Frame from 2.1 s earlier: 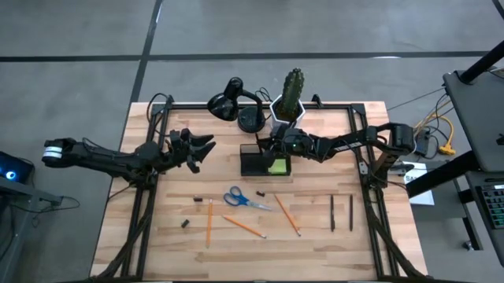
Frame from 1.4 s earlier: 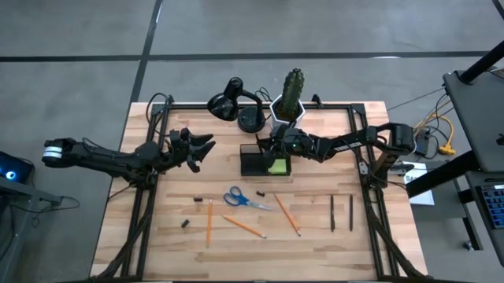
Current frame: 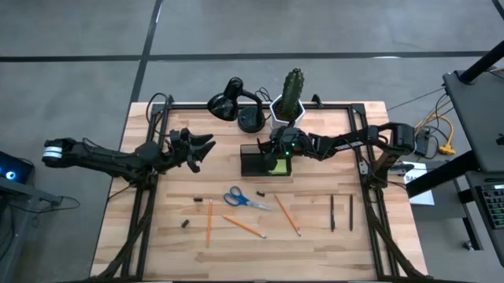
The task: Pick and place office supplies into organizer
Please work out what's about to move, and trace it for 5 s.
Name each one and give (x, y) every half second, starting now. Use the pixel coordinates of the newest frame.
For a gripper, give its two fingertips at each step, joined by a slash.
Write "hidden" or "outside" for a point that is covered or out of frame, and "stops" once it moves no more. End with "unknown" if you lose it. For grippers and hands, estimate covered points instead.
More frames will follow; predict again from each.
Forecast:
robot's right gripper: (259, 149)/(259, 149) (259, 150)/(259, 149) (259, 149)/(259, 148) (259, 149)/(259, 148) (259, 149)/(260, 147) (258, 148)/(259, 145) (263, 142)/(265, 140) (277, 145)/(278, 144) (282, 161)/(284, 161) (303, 187)/(306, 188) (324, 203)/(329, 202)

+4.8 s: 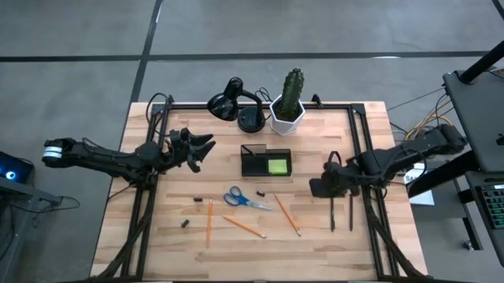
black pen: (332, 213) (332, 213) (332, 213) (332, 213) (332, 213) (332, 213) (331, 214) (326, 213) (314, 207) (297, 197) (284, 185)
robot's right gripper: (319, 198)/(323, 198) (329, 206)/(337, 206) (331, 206)/(338, 205) (326, 206)/(333, 207) (327, 209)/(334, 209) (330, 210)/(333, 210) (333, 211)/(334, 211) (325, 210)/(326, 210) (312, 205)/(313, 205) (294, 192)/(295, 192) (284, 182)/(284, 182)

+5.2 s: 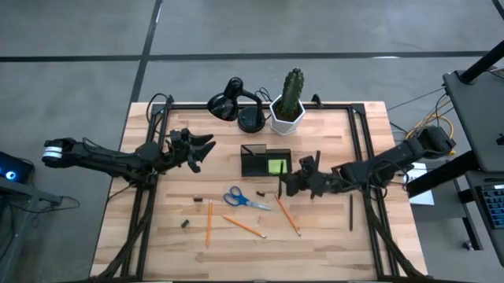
black pen: (280, 180) (275, 165) (271, 153) (268, 143) (263, 142) (257, 144) (251, 145) (253, 149) stops
robot's right gripper: (279, 177)/(280, 177) (274, 162)/(274, 162) (269, 152)/(270, 151) (266, 140)/(267, 139) (255, 135)/(255, 135) (243, 140)/(244, 140) (247, 144)/(248, 143) (249, 149)/(250, 148) stops

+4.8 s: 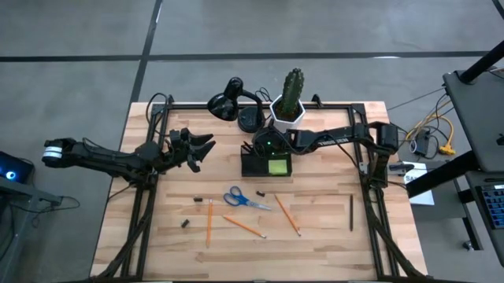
robot's right gripper: (251, 152)/(252, 151) (251, 153)/(252, 150) (251, 152)/(252, 150) (255, 148)/(256, 146) (294, 165)/(297, 164) (328, 192)/(332, 190) (343, 202)/(351, 202) (352, 211)/(359, 210) (349, 211)/(356, 211) (349, 211)/(354, 211) (348, 212)/(351, 212)

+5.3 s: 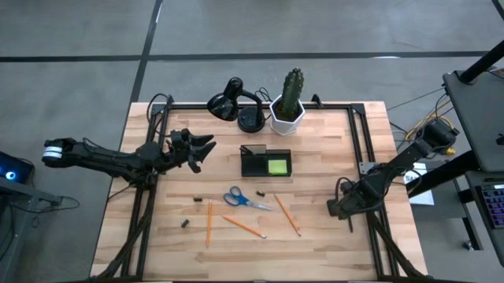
black pen: (348, 215) (347, 216) (343, 217) (333, 212) (315, 199) (297, 185) (286, 162) (277, 144) (260, 144) (252, 145) (254, 147)
robot's right gripper: (348, 213)/(349, 213) (347, 213)/(349, 213) (344, 216)/(345, 216) (334, 215)/(334, 215) (311, 205)/(311, 205) (295, 190)/(295, 190) (285, 160)/(285, 160) (278, 145)/(278, 144) (255, 143)/(255, 143) stops

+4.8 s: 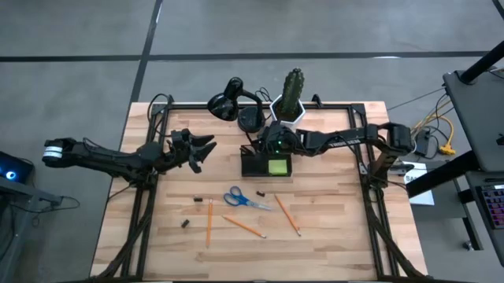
robot's right gripper: (251, 144)/(251, 144) (253, 149)/(253, 149) (252, 151)/(252, 151) (253, 151)/(253, 151) (254, 151)/(254, 151) (253, 152)/(254, 148) (248, 146)/(249, 143) (259, 153)/(262, 150) (276, 181)/(280, 177) (283, 199)/(289, 195) (282, 209)/(288, 206)

